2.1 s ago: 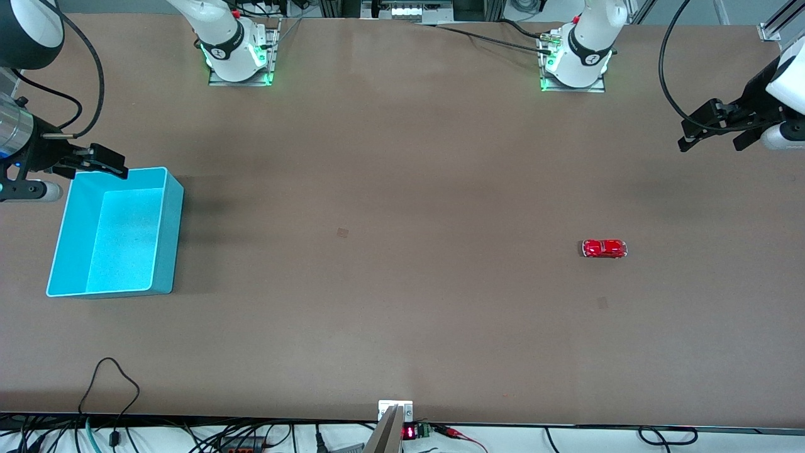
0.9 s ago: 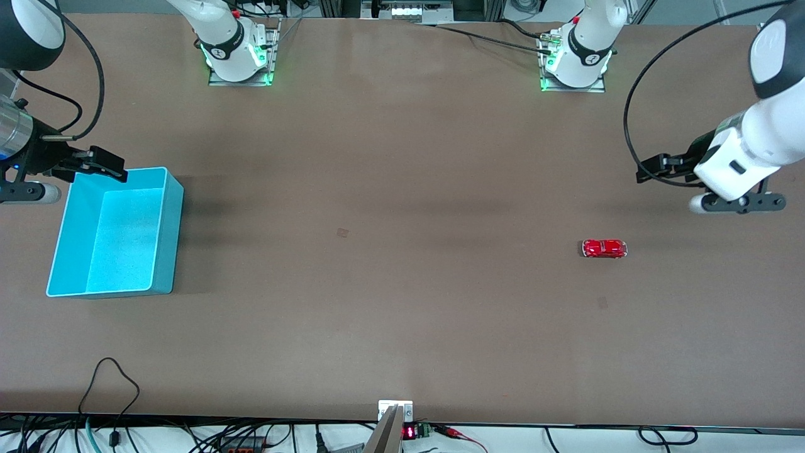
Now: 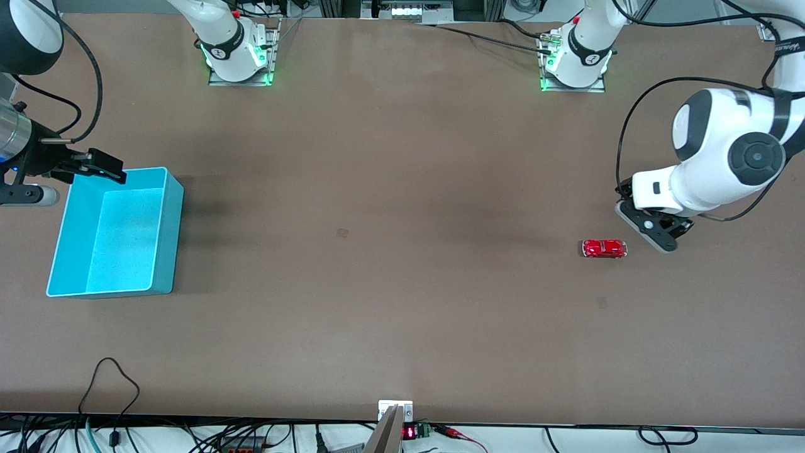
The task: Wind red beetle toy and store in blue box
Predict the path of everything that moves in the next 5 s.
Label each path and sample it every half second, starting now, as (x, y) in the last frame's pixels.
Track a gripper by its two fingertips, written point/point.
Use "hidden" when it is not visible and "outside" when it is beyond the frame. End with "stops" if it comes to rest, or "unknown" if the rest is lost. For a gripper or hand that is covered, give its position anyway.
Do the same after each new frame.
red toy car: (604, 249) (604, 249) (604, 249) (604, 249) (604, 249) (604, 249) (604, 245) (607, 245) (619, 245) (643, 245) (643, 245)
robot's left gripper: (621, 201)/(652, 228) (618, 214)/(630, 248) (614, 215)/(620, 247) (610, 220)/(616, 251) (607, 228)/(613, 259) (606, 228)/(611, 257) (606, 237)/(609, 252) (606, 237)/(609, 252) (624, 236)/(628, 251) (646, 238)/(648, 252) (653, 238)/(656, 252)

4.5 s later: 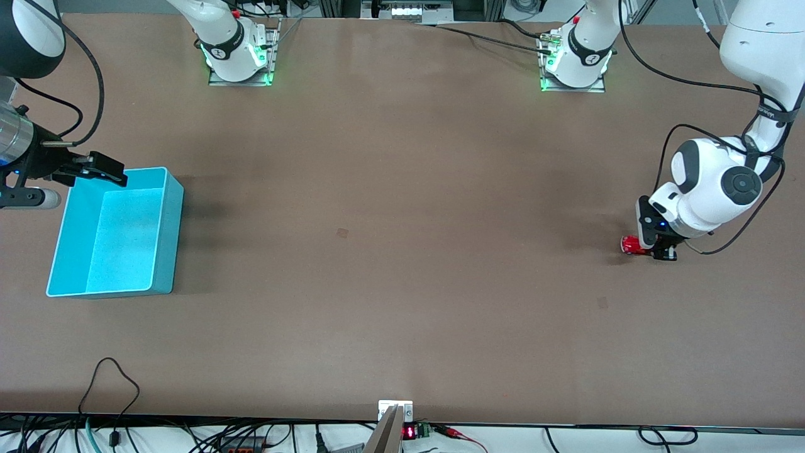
red toy car: (643, 245) (643, 245) (643, 244) (607, 243) (507, 241) (402, 238) (335, 237) (288, 235) (285, 235) stops
robot's left gripper: (646, 238)/(648, 252) (653, 238)/(656, 252) (660, 236)/(663, 252) (669, 215)/(672, 252) (635, 210)/(645, 248) (615, 224)/(649, 250) (643, 247)/(689, 257) (692, 211)/(743, 213) (696, 187)/(746, 185) stops
robot's right gripper: (76, 182)/(123, 182) (76, 182)/(123, 182) (76, 182)/(123, 182) (76, 182)/(123, 182) (76, 182)/(123, 182) (78, 183)/(125, 183) (85, 188)/(131, 188) (90, 189)/(135, 188) (99, 181)/(143, 180) (143, 189)/(181, 180) (212, 200)/(237, 170)

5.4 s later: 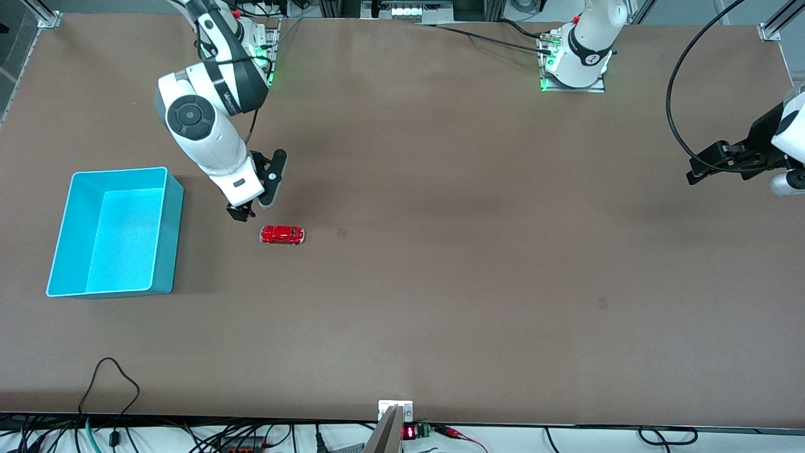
red toy car: (282, 234) (282, 234) (282, 234) (282, 234) (282, 235) (276, 238) (230, 245) (131, 239) (126, 230) (141, 225) (143, 223)
robot's left gripper: (691, 179)/(740, 175) (691, 179)/(740, 175) (687, 179)/(733, 175) (681, 177)/(727, 175) (671, 170)/(719, 170) (670, 170)/(718, 170) (674, 171)/(722, 170) (679, 172)/(727, 170) (684, 172)/(732, 170) (677, 171)/(725, 170) (676, 167)/(723, 165)
robot's right gripper: (251, 215)/(262, 182) (269, 225)/(276, 193) (276, 234)/(282, 203) (274, 241)/(279, 210) (276, 240)/(280, 217) (269, 246)/(273, 232) (216, 252)/(227, 238) (111, 232)/(128, 227) (109, 221)/(126, 220) (134, 219)/(148, 218) (123, 220)/(147, 219)

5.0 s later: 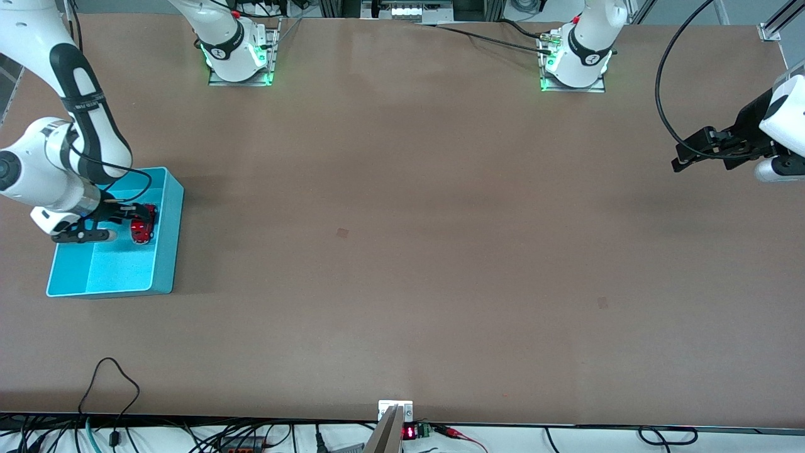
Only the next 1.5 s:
robot's right gripper: (122, 220)/(147, 219) (68, 219)/(106, 217) (35, 190)/(82, 188) (78, 185)/(125, 185)

